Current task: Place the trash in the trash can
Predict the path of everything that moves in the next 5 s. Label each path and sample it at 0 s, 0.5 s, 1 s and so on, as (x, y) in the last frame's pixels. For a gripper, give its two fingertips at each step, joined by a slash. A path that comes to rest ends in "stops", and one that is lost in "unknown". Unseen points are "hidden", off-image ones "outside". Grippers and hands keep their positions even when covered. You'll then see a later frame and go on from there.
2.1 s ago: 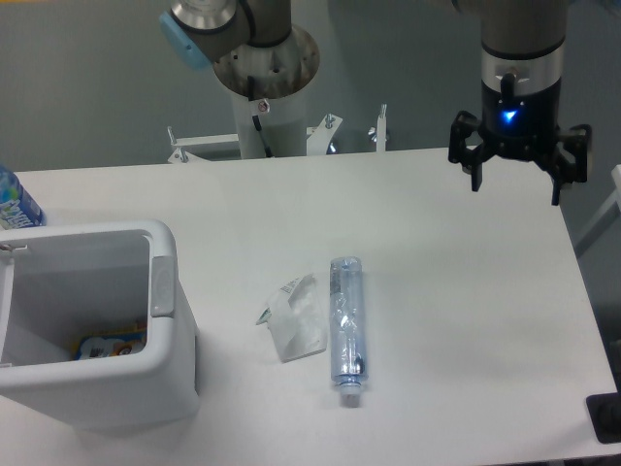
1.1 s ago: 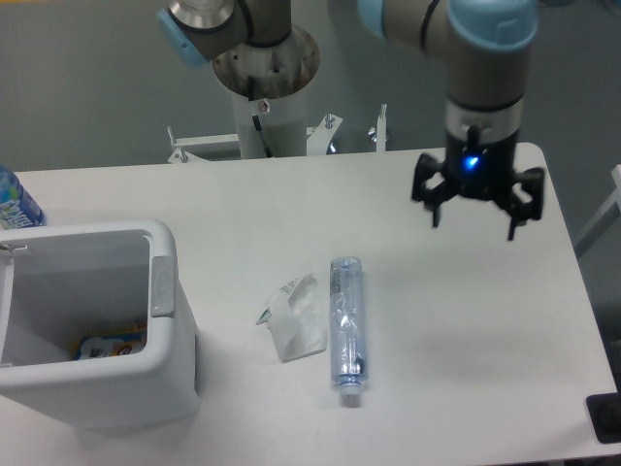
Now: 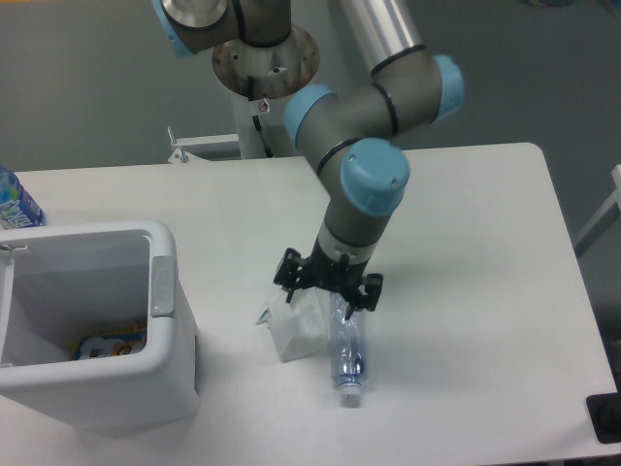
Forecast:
white plastic wrapper: (296, 318) (296, 318) (296, 319) (297, 321) (300, 328) (308, 348) (321, 375) (294, 367) (213, 323) (108, 306) (78, 302)
gripper: (349, 313)/(295, 298) (321, 328)/(268, 314) (309, 329)/(277, 322) (292, 326)/(292, 326) (292, 327)/(292, 327) (300, 341)/(300, 341) (313, 365)/(313, 365) (317, 365)/(317, 365) (205, 301)/(205, 301) (86, 280)/(86, 280) (50, 280)/(50, 280)

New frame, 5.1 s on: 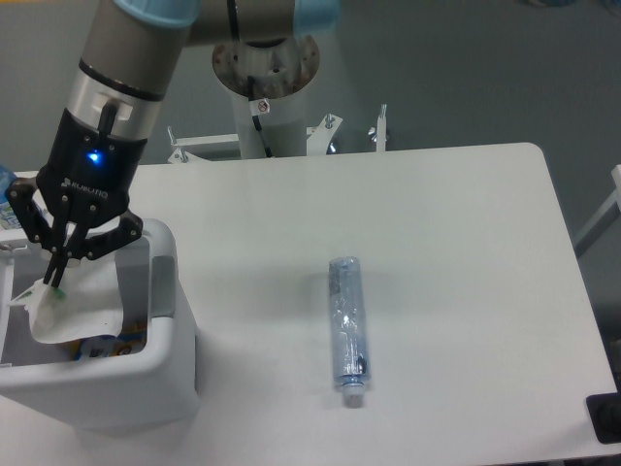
white plastic wrapper: (76, 302) (77, 302) (85, 305) (102, 325) (113, 340) stops
gripper: (51, 282)/(51, 282) (58, 284)/(58, 284) (65, 287)/(62, 286) (91, 291)/(37, 272) (133, 293)/(53, 271) (300, 262)/(219, 257) (429, 237)/(353, 242) (465, 251)/(391, 260) (467, 292)/(400, 299) (446, 344)/(384, 345) (391, 368)/(334, 366)

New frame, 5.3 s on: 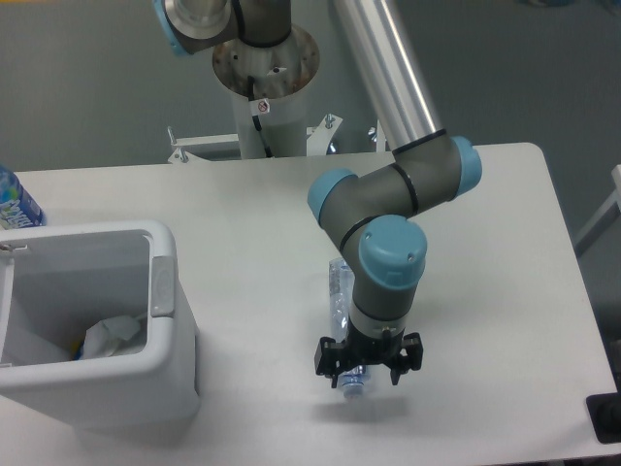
clear plastic bottle: (349, 328) (349, 328) (349, 328) (349, 328) (349, 328) (349, 328) (351, 328) (352, 328) (357, 330) (363, 333) (370, 337)
gripper: (391, 381)/(335, 384) (392, 391)/(337, 397) (390, 401)/(335, 409) (382, 392)/(329, 398) (380, 393)/(336, 398) (376, 394)/(342, 398) (374, 394)/(348, 397) (371, 394)/(351, 397) (371, 394)/(353, 397) (377, 396)/(359, 399) (399, 405)/(381, 409)

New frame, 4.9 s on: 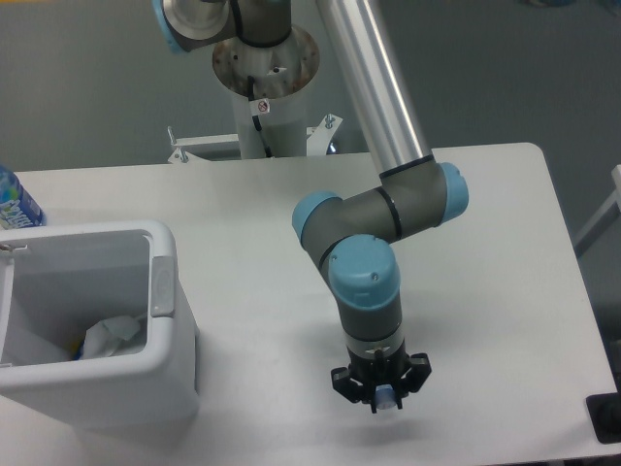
clear plastic bottle: (369, 336) (384, 347) (395, 346) (392, 332) (381, 315) (362, 299) (278, 292) (215, 287) (156, 291) (94, 297) (59, 303)
gripper: (396, 403)/(378, 407) (419, 416)/(399, 421) (445, 424)/(422, 429) (451, 400)/(427, 406) (461, 389)/(435, 395) (433, 354)/(404, 359) (305, 358)/(272, 360) (230, 352)/(193, 350) (137, 354)/(99, 350) (70, 359)/(32, 353) (20, 366)/outside

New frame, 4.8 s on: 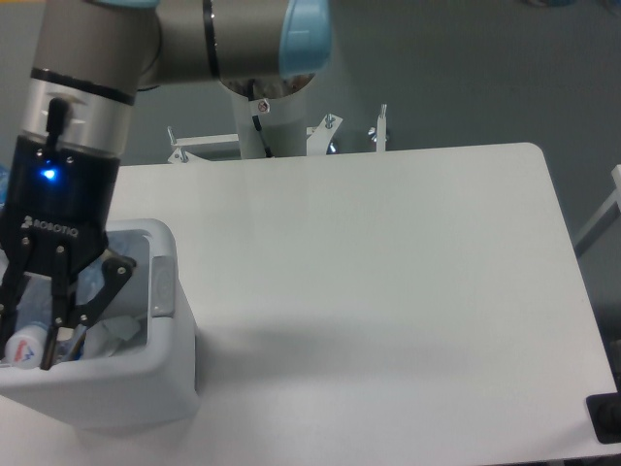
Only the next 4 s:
clear plastic bottle: (60, 301) (59, 305) (57, 309) (71, 313) (105, 318) (112, 320) stops
gripper: (42, 367)/(6, 360) (21, 379)/outside (28, 383)/outside (38, 389)/outside (43, 389)/outside (158, 374)/(59, 359) (374, 343)/(278, 345) (469, 307)/(383, 311) (515, 237)/(437, 229)

